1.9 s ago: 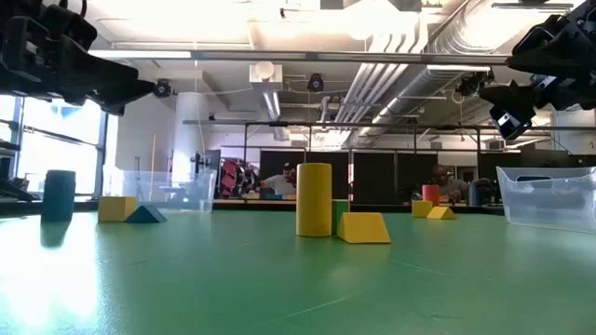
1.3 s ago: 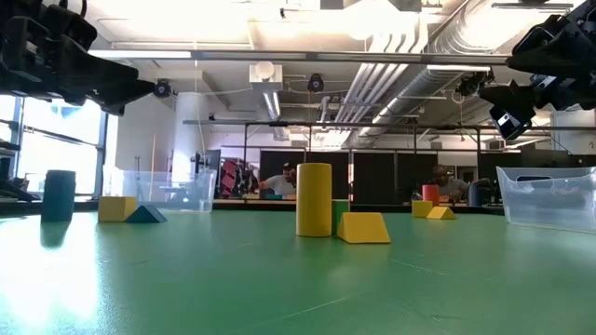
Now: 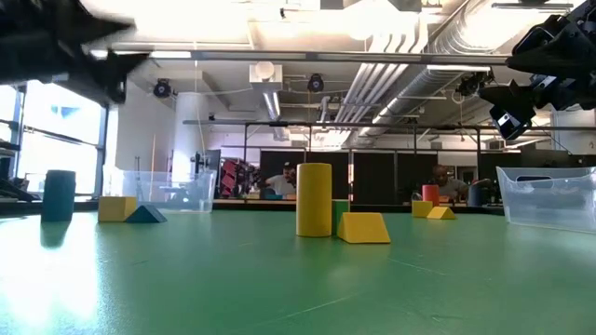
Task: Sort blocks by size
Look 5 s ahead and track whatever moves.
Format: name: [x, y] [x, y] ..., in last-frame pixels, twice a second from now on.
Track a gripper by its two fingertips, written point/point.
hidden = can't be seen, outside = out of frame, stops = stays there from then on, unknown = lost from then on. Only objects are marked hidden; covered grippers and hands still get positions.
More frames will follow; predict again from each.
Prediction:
blue cylinder: [59, 196] [59, 196] [59, 196] [59, 196] [59, 196] [66, 191] [85, 178] [104, 165] [149, 135] [146, 170] [144, 190]
robot's left gripper: [152, 39]/[133, 13] outside [208, 22]/[205, 3] [109, 97]/[113, 85] [37, 145]/[47, 149] [50, 178]/[66, 186] [50, 192]/[63, 196] [86, 172]/[92, 172] [148, 127]/[154, 127] [143, 178]/[147, 179] [144, 188]/[144, 192]

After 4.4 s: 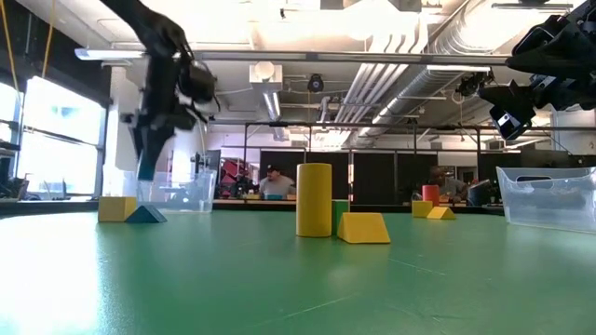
blue cylinder: [147, 165] [143, 190] [151, 190] [162, 192] [175, 194] [172, 194] [169, 194] stops
robot's left gripper: [143, 167]/[148, 168] [140, 190]/[141, 193] [155, 189]/[155, 193] [157, 190]/[160, 193] [164, 192]/[171, 193] [158, 192]/[169, 193] [160, 164]/[174, 165] [232, 127]/[242, 124] [291, 91]/[295, 82] [296, 89]/[301, 79] [296, 86]/[302, 75]
robot's right gripper: [506, 66]/[481, 94] [506, 66]/[481, 94] [506, 66]/[481, 94] [506, 66]/[481, 94] [506, 66]/[481, 94] [506, 66]/[481, 94] [506, 66]/[481, 94] [506, 66]/[481, 94] [506, 66]/[481, 94] [487, 64]/[469, 90] [439, 70]/[437, 90]

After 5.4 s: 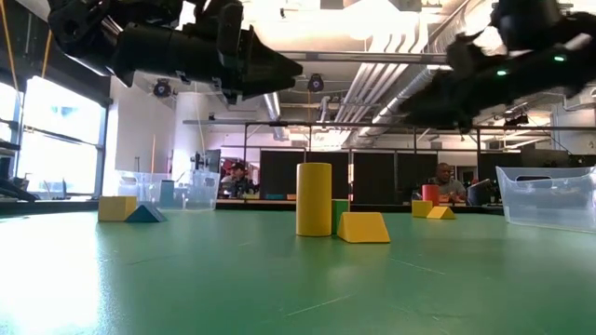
yellow cube: hidden hidden hidden hidden hidden hidden hidden [356, 191] [422, 148] [540, 149] [547, 177]
robot's right gripper: [394, 110]/[400, 120] [355, 147]/[366, 152] [335, 175]/[346, 178] [339, 181]/[352, 184] [336, 187]/[354, 191] [332, 209]/[351, 211] [333, 208]/[344, 209] [342, 192]/[351, 191] [404, 146]/[411, 145] [530, 169]/[543, 168] [521, 176]/[538, 174]

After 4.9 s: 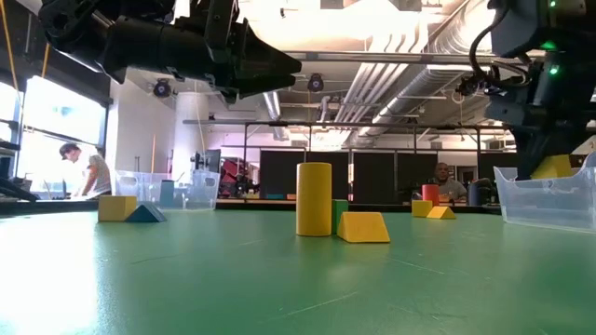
yellow cube: [551, 169] [528, 209] stops
yellow triangular block: [441, 213] [441, 213] [441, 213] [441, 213] [438, 213] [426, 215] [424, 215] [423, 215] [423, 215] [417, 210] [408, 202]
robot's right gripper: [524, 177]/[540, 175] [512, 166]/[528, 163] [417, 123]/[427, 126] [427, 185]/[438, 184] [433, 214]/[443, 212] [425, 209]/[429, 213] [434, 215]/[421, 212] [436, 215]/[409, 209] [444, 229]/[414, 224] [443, 230]/[417, 225] [412, 210]/[403, 207]

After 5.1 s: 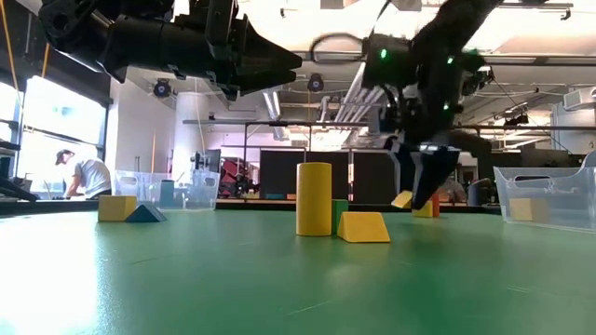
robot's left gripper: [297, 76]/[302, 63] [297, 76]/[302, 63] [297, 74]/[302, 60] [297, 75]/[302, 62] [297, 75]/[302, 62] [297, 75]/[302, 61] [297, 73]/[302, 59] [297, 73]/[302, 60] [297, 69]/[301, 54] [276, 78]/[280, 68] [257, 71]/[262, 61]
robot's right gripper: [413, 205]/[403, 201] [478, 93]/[460, 98] outside outside outside outside outside [534, 131]/[485, 141] [403, 174]/[380, 172] [368, 170]/[343, 168] [360, 202]/[330, 198]

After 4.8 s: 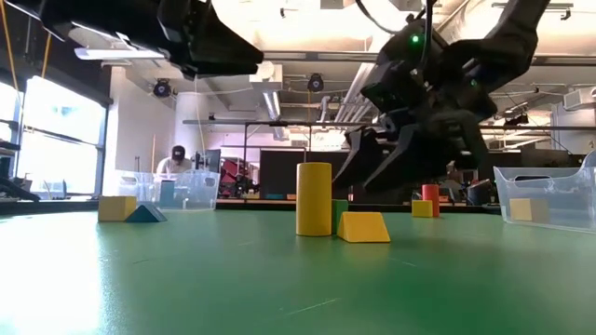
green cube: [333, 217] [333, 217] [333, 217] [329, 214] [393, 167] [529, 151] [580, 205] [583, 209] stops
yellow cylinder: [314, 200] [314, 200] [313, 199] [63, 199] hidden hidden hidden hidden hidden hidden hidden
robot's left gripper: [259, 68]/[264, 59] [257, 71]/[262, 62] [256, 74]/[261, 64] [256, 75]/[261, 66] [255, 76]/[260, 67] [256, 76]/[260, 67] [255, 78]/[259, 70] [254, 79]/[259, 70] [257, 77]/[263, 67] [264, 83]/[272, 71] [307, 81]/[306, 78]
robot's right gripper: [362, 190]/[335, 187] [349, 213]/[319, 208] [335, 226]/[306, 225] [332, 226]/[323, 225] [392, 176]/[390, 175] [531, 162]/[534, 160] [569, 178]/[574, 171] [551, 169]/[554, 163] [460, 96]/[462, 99] [407, 93]/[410, 97] [379, 116]/[381, 117]

